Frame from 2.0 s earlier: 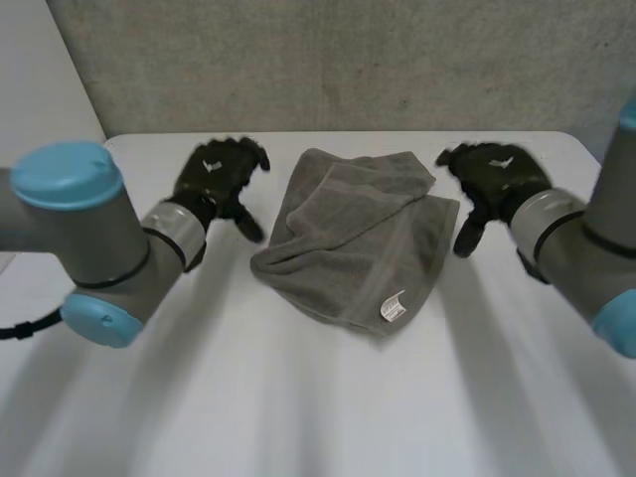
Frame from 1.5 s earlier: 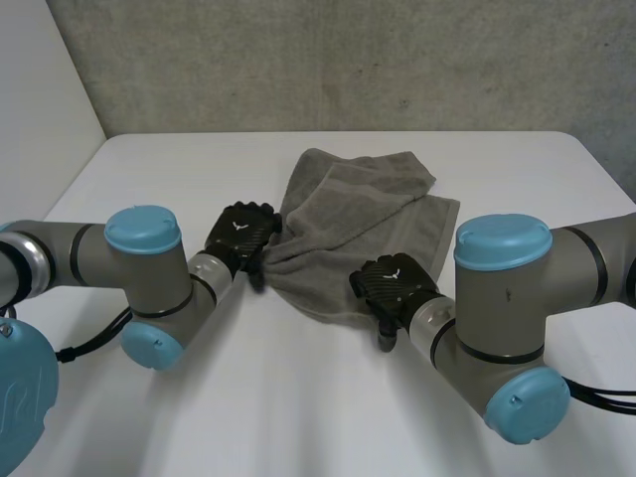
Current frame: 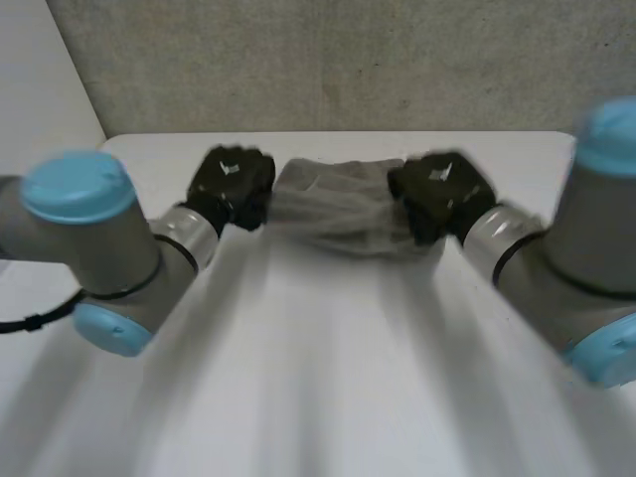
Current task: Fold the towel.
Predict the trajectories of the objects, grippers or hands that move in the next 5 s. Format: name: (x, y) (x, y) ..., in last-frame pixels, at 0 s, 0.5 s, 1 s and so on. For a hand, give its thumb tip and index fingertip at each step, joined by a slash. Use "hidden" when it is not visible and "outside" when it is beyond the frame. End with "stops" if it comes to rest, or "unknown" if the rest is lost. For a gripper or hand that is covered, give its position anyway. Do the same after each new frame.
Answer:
gray towel: (350, 211) (380, 275) (393, 302) (393, 303) (393, 303) (372, 220) (341, 168) (331, 180) (333, 195) (335, 211) (330, 215)
left hand: (260, 221)/(269, 204) (280, 250)/(292, 190) (305, 314)/(336, 250) (338, 338)/(375, 301) (357, 330)/(380, 313) (254, 184)/(272, 163) (183, 80)/(199, 61) (187, 114)/(198, 101) (193, 180)/(203, 167) (199, 246)/(207, 232) (178, 219)/(186, 204)
right hand: (417, 234)/(396, 197) (483, 237)/(465, 211) (503, 263)/(486, 239) (498, 284)/(481, 258) (497, 288)/(479, 261) (551, 157)/(530, 130) (536, 37)/(516, 18) (506, 59)/(490, 44) (514, 131)/(501, 113) (521, 204)/(512, 182) (529, 189)/(517, 164)

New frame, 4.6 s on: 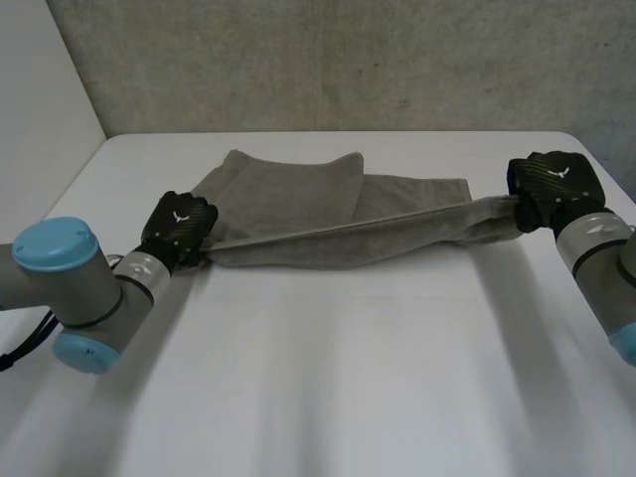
gray towel: (336, 214) (328, 215) (321, 217) (313, 219) (303, 25) (320, 201) (332, 205) (336, 206) (357, 224) (360, 230) (359, 233)
left hand: (200, 259)/(208, 245) (173, 209)/(181, 194) (146, 158)/(153, 143) (119, 107)/(126, 91) outside (183, 214)/(189, 199) (185, 259)/(187, 244) (167, 238)/(175, 220) (131, 201)/(141, 186) (153, 186)/(163, 170) (184, 201)/(193, 171)
right hand: (523, 219)/(514, 196) (531, 182)/(518, 156) (539, 146)/(522, 116) (547, 109)/(526, 77) outside (467, 225)/(450, 199) (539, 227)/(528, 204) (551, 227)/(540, 204) (599, 225)/(582, 197) (578, 206)/(561, 177) (542, 221)/(525, 184)

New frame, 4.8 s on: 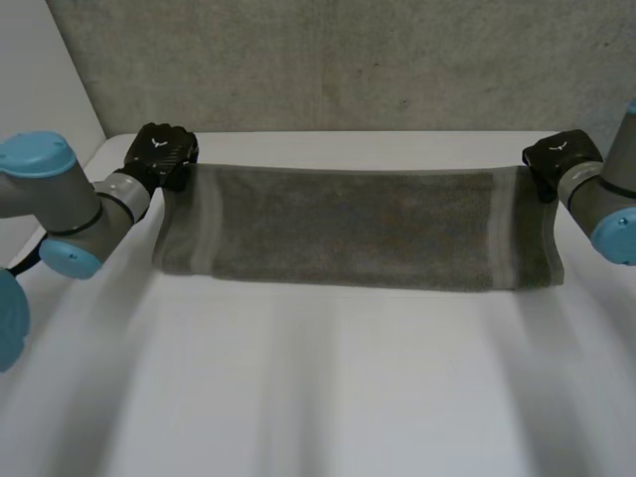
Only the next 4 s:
gray towel: (360, 228) (359, 239) (358, 246) (407, 250) (396, 251) (371, 256) (356, 254) (341, 252) (330, 252)
left hand: (184, 182)/(193, 164) (185, 223)/(194, 178) (187, 253)/(196, 190) (187, 258)/(196, 194) (187, 262)/(196, 197) (190, 265)/(200, 201) (194, 265)/(205, 200) (207, 241)/(217, 173) (221, 211)/(230, 140)
right hand: (544, 195)/(530, 167) (541, 250)/(520, 202) (532, 292)/(510, 241) (608, 254)/(594, 218) (419, 231)/(399, 200) (416, 257)/(388, 212) (434, 236)/(412, 198) (393, 235)/(368, 189) (351, 263)/(315, 197)

